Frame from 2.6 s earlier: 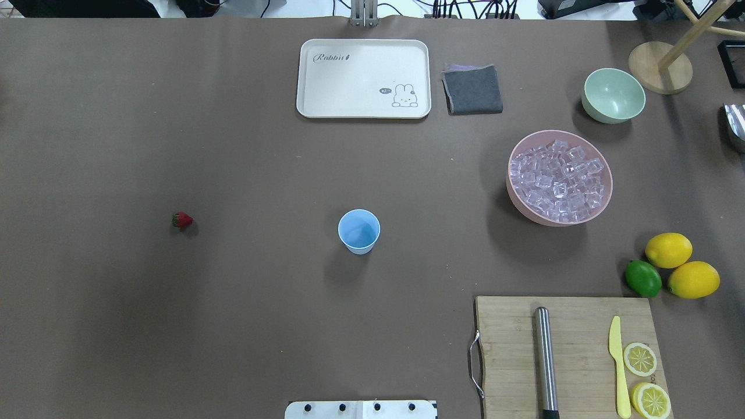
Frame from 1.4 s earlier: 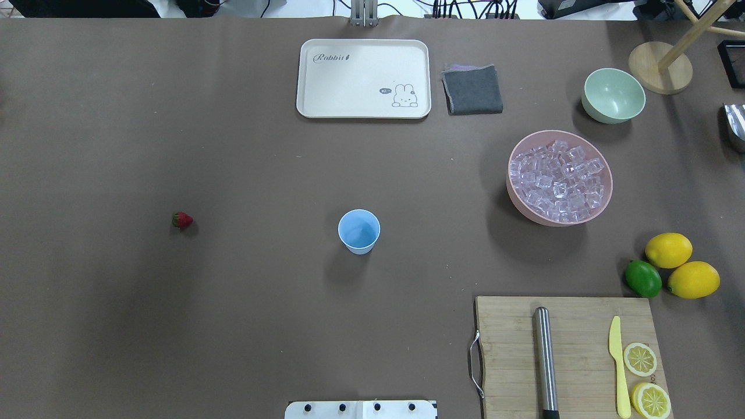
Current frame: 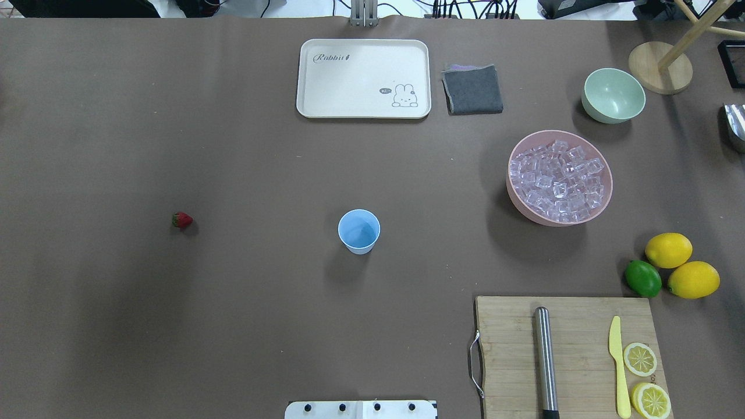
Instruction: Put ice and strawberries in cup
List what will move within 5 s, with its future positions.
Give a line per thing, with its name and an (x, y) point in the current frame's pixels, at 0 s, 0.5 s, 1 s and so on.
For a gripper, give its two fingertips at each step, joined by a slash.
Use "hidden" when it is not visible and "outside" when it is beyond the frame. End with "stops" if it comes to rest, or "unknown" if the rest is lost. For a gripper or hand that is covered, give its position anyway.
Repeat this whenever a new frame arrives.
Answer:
robot's right gripper: outside outside outside outside outside (726, 143)/outside (642, 139)/(686, 141) (591, 149)/(636, 152) (561, 154)/(608, 152) (558, 163)/(607, 158) (561, 172)/(610, 163)

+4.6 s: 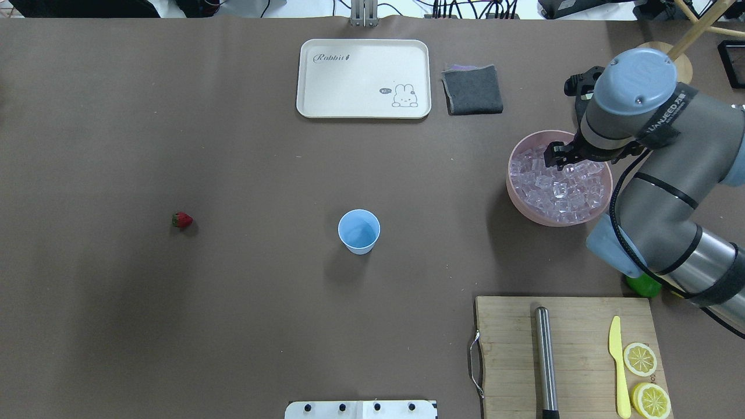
robot's right gripper: (560, 167)/(609, 160) (561, 173)/(610, 163) (557, 179)/(604, 168) (558, 179)/(602, 170) (562, 180)/(605, 170) (565, 179)/(602, 170) (569, 178)/(603, 170) (572, 178)/(605, 171) (576, 177)/(603, 171) (585, 172)/(597, 169) (584, 166)/(597, 163)

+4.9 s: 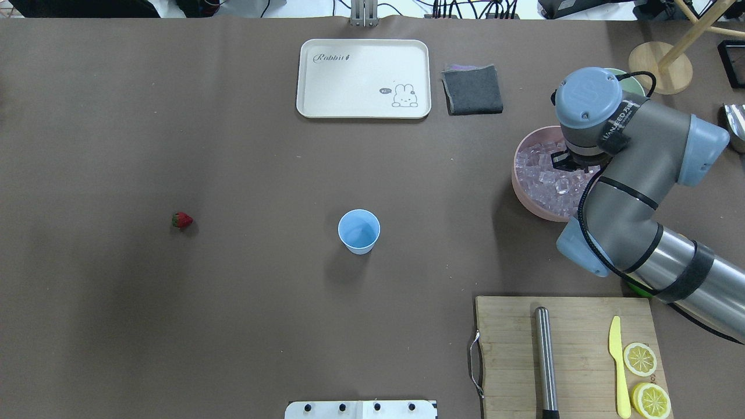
clear ice cube: (581, 170) (565, 158) (530, 153) (462, 179) (404, 210) (373, 229) (360, 236) stops
robot's right gripper: (586, 168)/(598, 165) (566, 159)/(578, 157) (511, 154)/(524, 153) (438, 181)/(450, 180) (387, 216)/(399, 215) (359, 234)/(371, 233) (355, 232)/(367, 231) (335, 224)/(374, 222) (376, 173)/(426, 175) (460, 151)/(510, 153) (496, 157)/(542, 153)

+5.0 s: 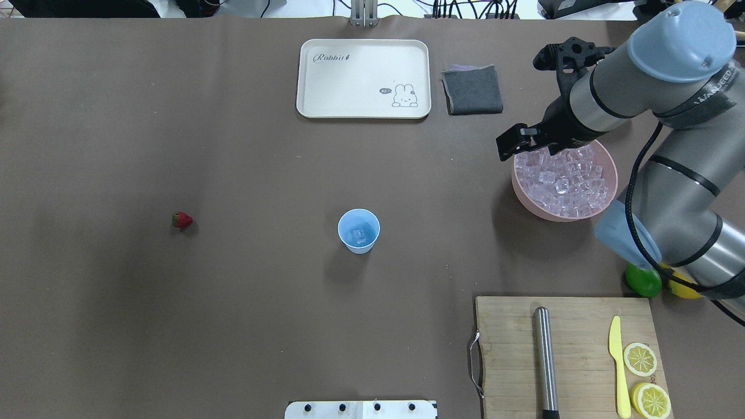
robot's right gripper: (500, 156)/(545, 152) (532, 151)/(572, 140) (538, 153)/(573, 142) (535, 165)/(569, 155) (539, 183)/(573, 174) (535, 190)/(568, 182) (532, 189)/(564, 181) (532, 181)/(565, 173) (533, 178)/(564, 170) (536, 181)/(560, 175) (541, 182)/(551, 179)

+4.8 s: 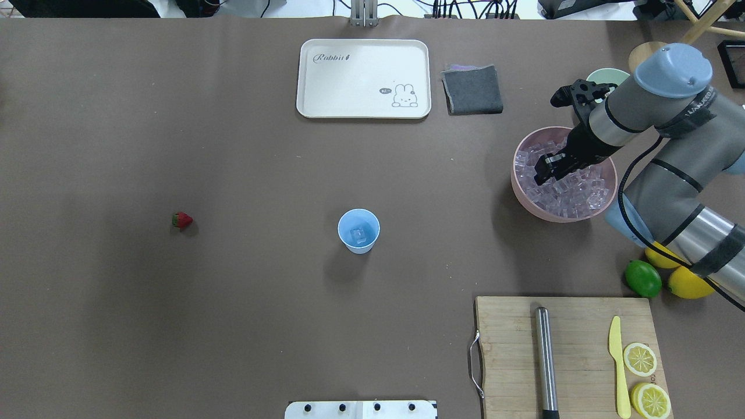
clear ice cube: (548, 180) (551, 176) (529, 168) (476, 169) (416, 201) (383, 224) (366, 232) (358, 231) (353, 235) stops
robot's right gripper: (537, 182)/(554, 177) (542, 177)/(552, 175) (524, 166)/(535, 163) (457, 168)/(469, 167) (399, 197)/(413, 197) (372, 226)/(385, 225) (356, 233)/(370, 232) (351, 227)/(364, 227) (345, 217)/(380, 216) (370, 187)/(417, 188) (445, 177)/(488, 171)

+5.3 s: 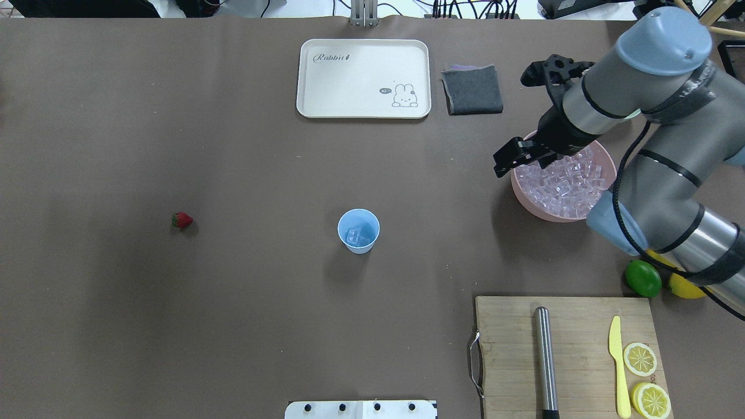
robot's right gripper: (494, 174)/(534, 166) (550, 168)/(590, 160) (552, 174)/(589, 168) (541, 174)/(576, 166) (544, 180)/(578, 172) (541, 188)/(575, 180) (541, 193)/(570, 186) (543, 196)/(570, 190) (545, 197)/(571, 191) (551, 194)/(563, 192) (545, 184)/(555, 182)

